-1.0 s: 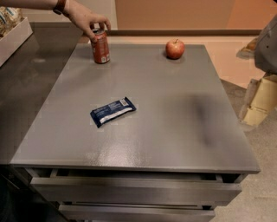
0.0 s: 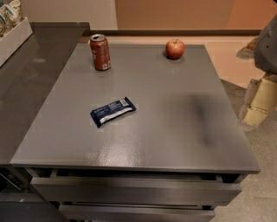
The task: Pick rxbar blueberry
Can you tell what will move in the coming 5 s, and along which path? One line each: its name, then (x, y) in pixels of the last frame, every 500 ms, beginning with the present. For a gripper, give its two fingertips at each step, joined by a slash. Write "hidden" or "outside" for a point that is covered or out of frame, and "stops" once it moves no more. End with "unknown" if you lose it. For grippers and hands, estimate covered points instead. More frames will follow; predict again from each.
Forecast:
robot gripper: (245, 127)/(238, 55) (238, 125)/(232, 54) (218, 119)/(212, 53) (194, 116)/(187, 53) (175, 116)/(166, 56) (162, 118)/(150, 60) (153, 120)/(138, 64) (139, 125)/(121, 72) (131, 127)/(109, 78) (124, 126)/(103, 84) (120, 125)/(103, 91)

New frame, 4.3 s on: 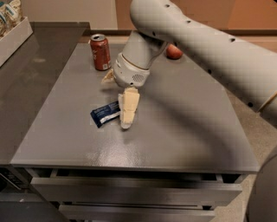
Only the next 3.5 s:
blue RXBAR snack bar: (113, 112) (113, 112) (113, 112) (113, 112) (113, 111) (117, 102) (119, 91) (123, 74)
robot gripper: (126, 127)/(103, 82) (122, 125)/(103, 89) (118, 124)/(103, 95) (114, 121)/(104, 102) (112, 118)/(104, 104) (116, 110)/(108, 95) (118, 98)/(110, 82) (120, 81)/(112, 65)

